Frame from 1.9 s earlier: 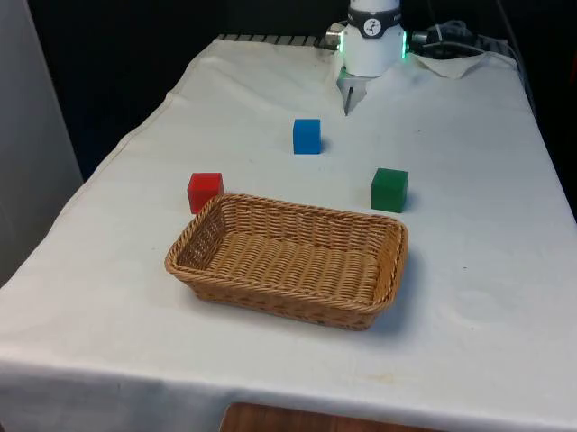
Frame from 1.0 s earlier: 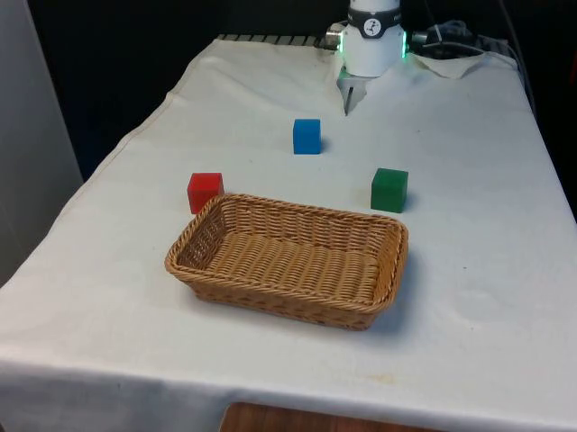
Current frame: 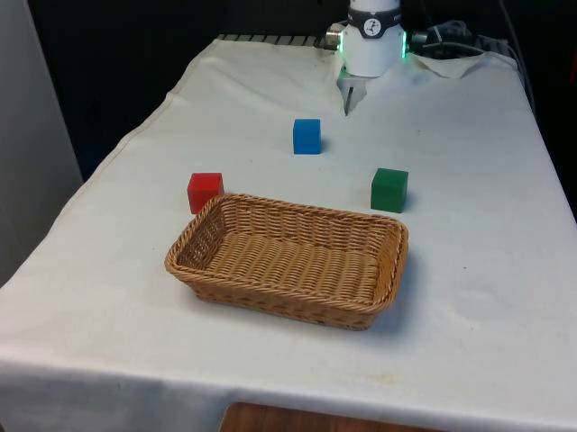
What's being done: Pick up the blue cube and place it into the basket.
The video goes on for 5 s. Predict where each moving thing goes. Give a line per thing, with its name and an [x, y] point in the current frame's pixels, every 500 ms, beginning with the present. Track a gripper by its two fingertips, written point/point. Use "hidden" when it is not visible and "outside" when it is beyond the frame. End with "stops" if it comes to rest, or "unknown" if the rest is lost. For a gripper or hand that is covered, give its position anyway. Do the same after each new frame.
black two-finger gripper: outside [309, 13]/[372, 7] [295, 23]/[355, 18] [284, 47]/[342, 43] [278, 66]/[332, 62] [271, 74]/[325, 70] [263, 86]/[315, 84] [269, 95]/[319, 92] [274, 104]/[325, 102] [279, 114]/[329, 111] [286, 125]/[335, 122]

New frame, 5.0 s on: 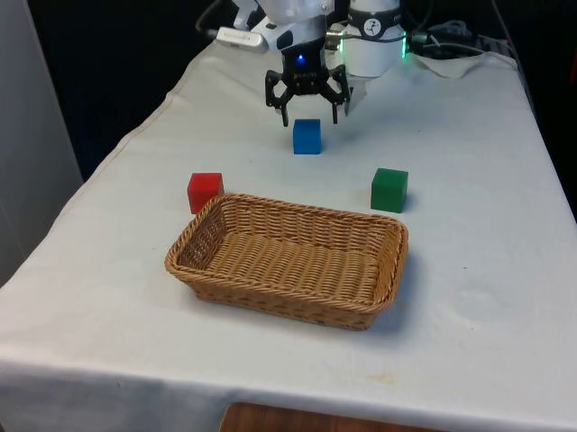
blue cube: [307, 136] [307, 136] [307, 136] [312, 136] [314, 129] [314, 114] [311, 109] [307, 111] [303, 113] [299, 118] [295, 125]
black two-finger gripper: [286, 125]/[335, 122] [291, 136]/[341, 131] [291, 146]/[341, 141] [298, 148]/[334, 145] [300, 143]/[331, 140] [300, 129]/[332, 125] [296, 124]/[331, 119] [291, 128]/[327, 121] [286, 131]/[324, 124] [281, 136]/[321, 129] [277, 144]/[319, 137]

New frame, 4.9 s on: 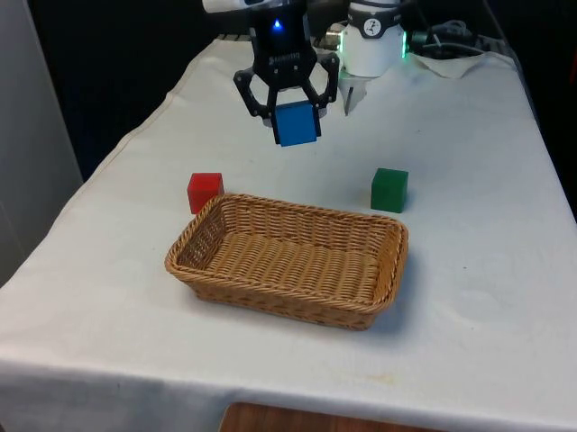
blue cube: [296, 123] [294, 141] [294, 169] [294, 197] [294, 226] [295, 244] [299, 254] stops
black two-finger gripper: [278, 142]/[319, 135] [275, 161]/[317, 154] [275, 189]/[318, 181] [275, 216]/[318, 209] [276, 246]/[319, 238] [276, 262]/[321, 252] [265, 257]/[330, 246] [259, 229]/[329, 218] [258, 193]/[329, 181] [258, 159]/[329, 146] [261, 130]/[331, 117]

